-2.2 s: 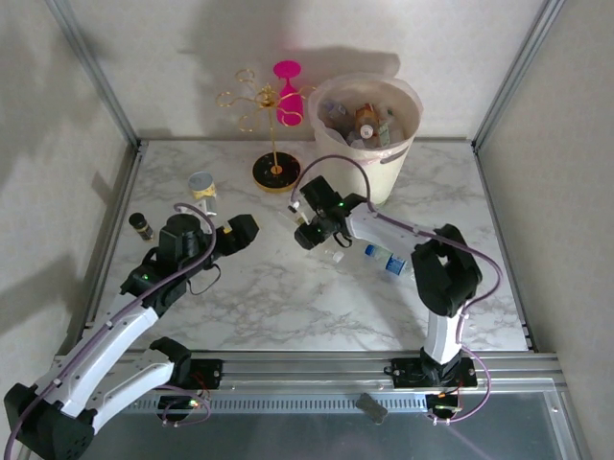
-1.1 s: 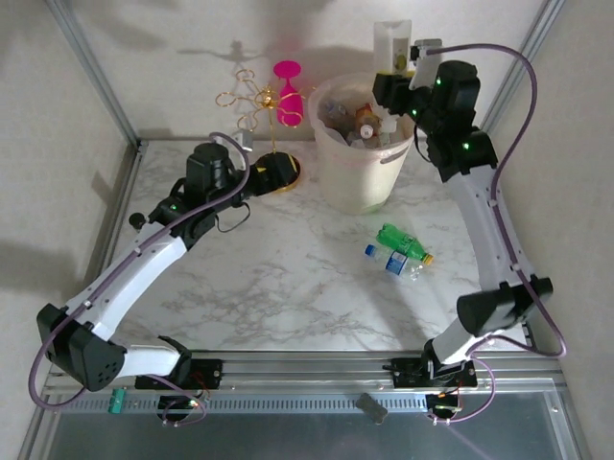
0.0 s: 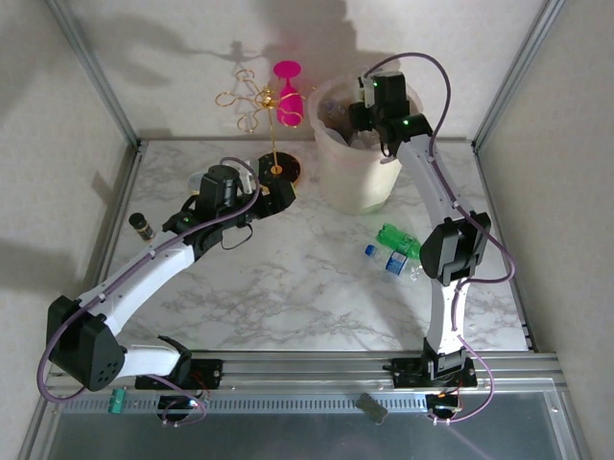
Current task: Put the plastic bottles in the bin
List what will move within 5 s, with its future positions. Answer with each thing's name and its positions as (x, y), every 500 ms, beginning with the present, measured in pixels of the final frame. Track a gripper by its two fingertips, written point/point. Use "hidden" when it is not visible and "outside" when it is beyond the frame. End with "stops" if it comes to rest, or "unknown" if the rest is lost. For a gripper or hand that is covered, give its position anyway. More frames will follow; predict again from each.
robot's left gripper: (270, 200)/(293, 191) (267, 197)/(291, 189) (264, 194)/(287, 185) (261, 195)/(284, 186) (280, 216)/(304, 214) (273, 250)/(297, 247) (269, 256)/(294, 252) stops
robot's right gripper: (356, 112)/(375, 107) (345, 116)/(367, 111) (353, 109)/(370, 107) (355, 112)/(368, 111) (381, 135)/(397, 135) (389, 224)/(411, 227) (377, 245)/(405, 247) (375, 250)/(403, 252) (371, 253)/(400, 255) (373, 253)/(403, 254) (373, 260)/(405, 261)

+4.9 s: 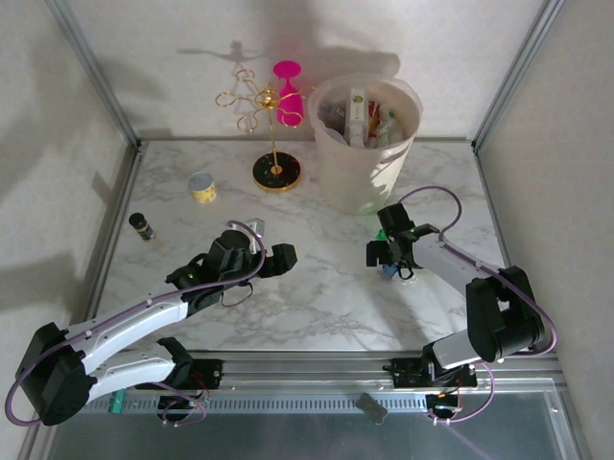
water bottle with blue label: (391, 267) hidden (369, 261) (361, 257) (357, 212) (363, 182) (368, 153) (372, 132) stops
robot's left gripper: (268, 254)/(293, 250) (267, 253)/(293, 249) (267, 253)/(292, 249) (264, 242)/(289, 239) (264, 189)/(294, 190) (281, 200)/(309, 199) (278, 213)/(303, 209) (276, 211)/(301, 206) (285, 214)/(310, 213) (288, 240)/(311, 236) (280, 249)/(301, 240)
robot's right gripper: (375, 259)/(407, 260) (365, 266)/(392, 265) (363, 266)/(380, 265) (348, 255)/(365, 253) (342, 199)/(359, 195) (381, 90)/(398, 93) (371, 106)/(386, 109) (368, 111)/(391, 115) (389, 112)/(414, 115) (394, 200)/(417, 206) (386, 218)/(411, 223)

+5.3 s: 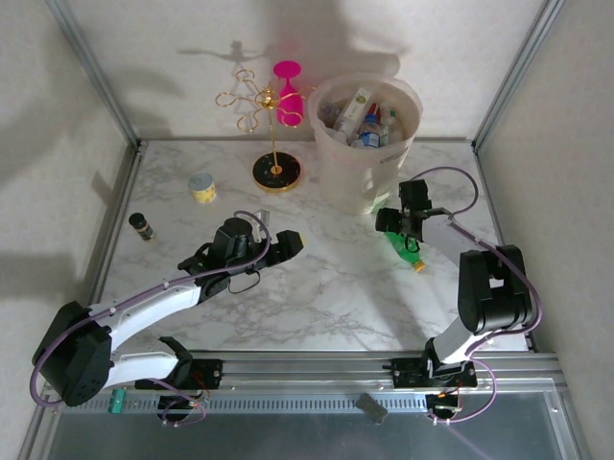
green bottle with yellow cap: (404, 242) (401, 245) (397, 247) (403, 236) (409, 173) (401, 110) (386, 109) (387, 117) (389, 122) stops
robot's left gripper: (281, 249)/(301, 240) (282, 245)/(303, 237) (281, 244)/(302, 236) (277, 228)/(300, 222) (260, 192)/(288, 190) (261, 194)/(288, 192) (263, 199)/(290, 196) (264, 199)/(292, 197) (258, 196)/(287, 195) (245, 194)/(276, 192) (220, 184)/(256, 184)
robot's right gripper: (384, 222)/(411, 227) (381, 235)/(407, 239) (386, 243)/(402, 247) (393, 222)/(409, 227) (402, 164)/(419, 169) (388, 88)/(403, 94) (375, 99)/(389, 105) (371, 103)/(392, 112) (375, 100)/(397, 109) (386, 102)/(403, 108) (385, 118)/(419, 122)

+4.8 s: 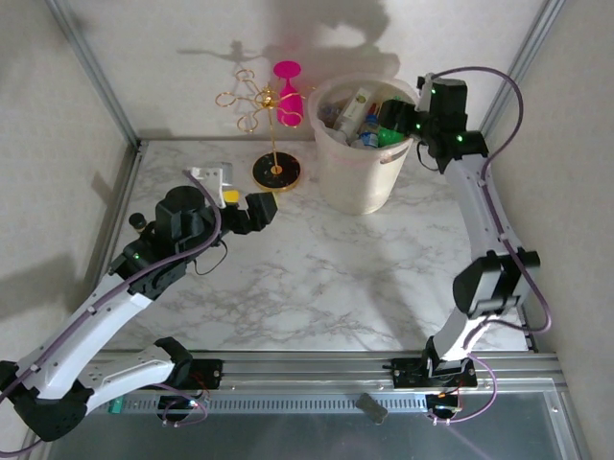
robot's left gripper: (239, 192)/(272, 193) (185, 187)/(224, 190) (188, 205)/(226, 202) (155, 235)/(189, 224) (170, 218)/(203, 211) stops
robot's right gripper: (385, 111)/(409, 117) (385, 169)/(419, 159) (388, 203)/(422, 198) (420, 216)/(453, 223) (415, 227)/(447, 232) (405, 220)/(437, 220) (410, 220)/(442, 221) stops

